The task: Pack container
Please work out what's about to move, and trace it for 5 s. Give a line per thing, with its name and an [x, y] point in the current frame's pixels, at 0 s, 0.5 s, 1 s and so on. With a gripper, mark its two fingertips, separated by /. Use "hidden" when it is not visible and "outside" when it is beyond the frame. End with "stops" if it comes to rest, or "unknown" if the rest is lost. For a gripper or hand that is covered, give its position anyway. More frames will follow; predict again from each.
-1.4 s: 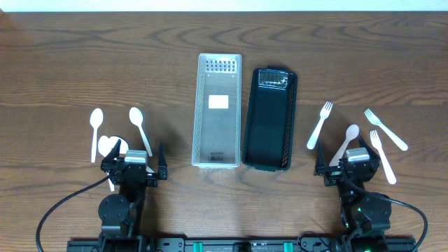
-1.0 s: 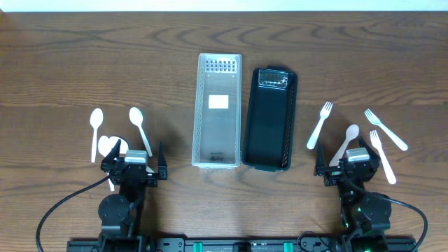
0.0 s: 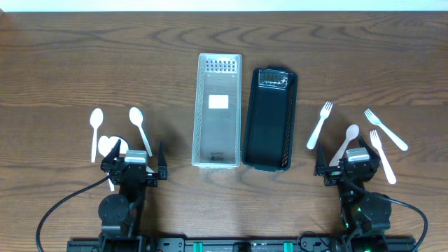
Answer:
robot's left gripper: [120, 141]/[158, 144] [120, 141]/[158, 144] [120, 141]/[158, 144] [121, 149]/[157, 147] [115, 127]/[154, 122] [145, 118]/[154, 117] [160, 119]/[161, 119] [160, 120]/[161, 120] [149, 119]/[167, 120] [128, 131]/[167, 132] [127, 132]/[166, 133]
robot's right gripper: [319, 142]/[358, 138] [322, 142]/[361, 138] [323, 142]/[362, 137] [315, 142]/[353, 135] [315, 113]/[352, 110] [316, 91]/[320, 91] [302, 104]/[302, 104] [288, 103]/[289, 103] [312, 97]/[337, 100] [347, 95]/[383, 114] [324, 101]/[353, 121]

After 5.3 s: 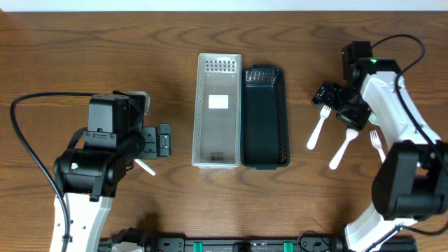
white plastic fork: [320, 125] [320, 125] [320, 125] [320, 125] [320, 125] [320, 125] [319, 125] [317, 124] [315, 122] [308, 103] [294, 90]
robot's right gripper: [318, 107]/[346, 125] [301, 106]/[329, 122] [299, 107]/[327, 122] [302, 107]/[330, 121] [302, 109]/[330, 122] [302, 111]/[330, 125] [309, 113]/[325, 121] [313, 115]/[320, 118] [314, 115]/[317, 117] [314, 118]/[316, 118] [284, 70]/[286, 70]

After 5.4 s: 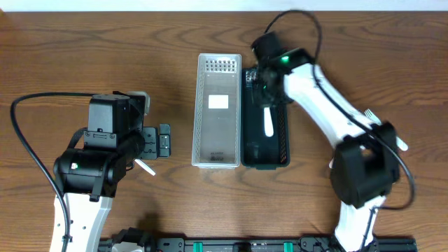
white plastic fork: [267, 111] [264, 122] stops
robot's right gripper: [264, 104]/[266, 104] [254, 92]/[288, 91] [351, 78]/[387, 96] [337, 116]/[367, 133] [333, 121]/[361, 136] [332, 120]/[360, 135] [336, 123]/[356, 133] [340, 125]/[352, 131] [340, 125]/[352, 131] [339, 129]/[352, 135] [341, 130]/[350, 134]

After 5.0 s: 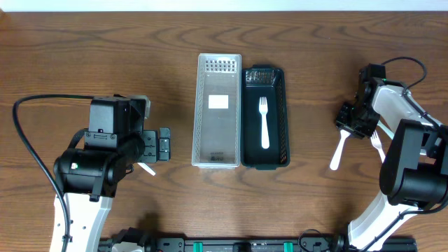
white plastic spoon: [341, 146] [341, 146] [311, 139] [271, 129] [262, 132] [255, 135] stops
robot's right gripper: [341, 130]/[350, 134] [342, 128]/[350, 132] [316, 99]/[326, 101] [262, 105]/[272, 105] [255, 112]/[276, 111] [339, 87]/[382, 91] [353, 131]/[390, 133] [366, 137]/[400, 138] [359, 148]/[388, 147] [360, 154]/[383, 153] [364, 152]/[378, 152]

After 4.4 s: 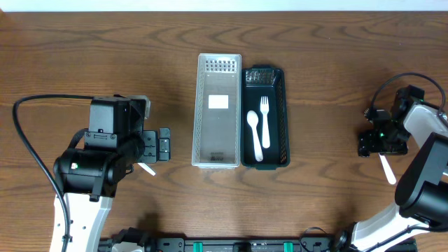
white plastic fork: [382, 157] [379, 156] [375, 156] [374, 155] [364, 135] [318, 97] [277, 104] [273, 122] [276, 122] stops
robot's right gripper: [360, 154]/[383, 153] [363, 153]/[379, 152] [368, 151]/[374, 151] [370, 150]/[373, 150] [363, 139]/[366, 140] [300, 76]/[303, 76] [272, 107]/[275, 107] [263, 115]/[274, 113] [291, 70]/[304, 75] [373, 59]/[374, 79] [386, 96]/[377, 118]

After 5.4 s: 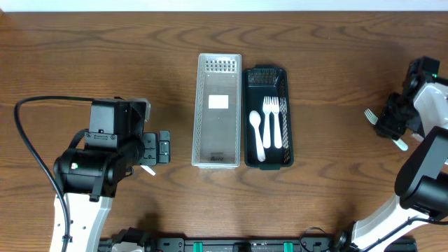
pale mint plastic fork: [386, 130] [385, 130] [383, 133] [380, 138] [381, 142] [384, 143] [383, 142] [380, 126] [344, 92] [292, 93] [269, 112]
robot's right gripper: [390, 116]/[380, 136] [384, 123]/[375, 140] [381, 125]/[375, 138] [371, 132]/[367, 141] [373, 134]/[369, 144] [378, 141]/[377, 143] [377, 141]/[377, 143] [374, 135]/[375, 137] [339, 81]/[342, 82] [288, 100]/[291, 100] [263, 122]/[265, 121]

